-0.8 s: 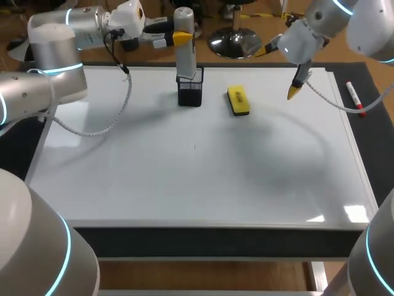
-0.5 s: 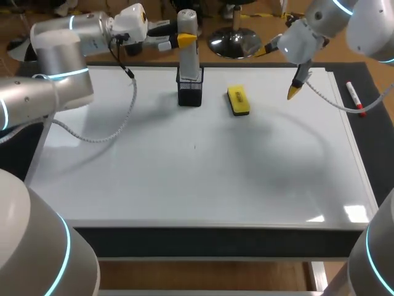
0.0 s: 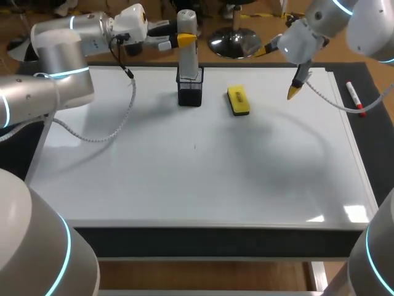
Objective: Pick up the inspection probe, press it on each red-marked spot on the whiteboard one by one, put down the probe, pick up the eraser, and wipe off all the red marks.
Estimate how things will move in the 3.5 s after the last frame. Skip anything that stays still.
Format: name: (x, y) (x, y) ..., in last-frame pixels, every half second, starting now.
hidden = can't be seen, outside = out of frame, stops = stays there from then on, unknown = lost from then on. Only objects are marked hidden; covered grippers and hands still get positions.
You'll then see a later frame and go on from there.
gray cylindrical inspection probe: (188, 47) (190, 50) (190, 54) (190, 59) (191, 63) (191, 67) (191, 70) (190, 70)
robot's left gripper: (191, 29) (192, 32) (193, 35) (192, 41) (194, 46) (194, 52) stops

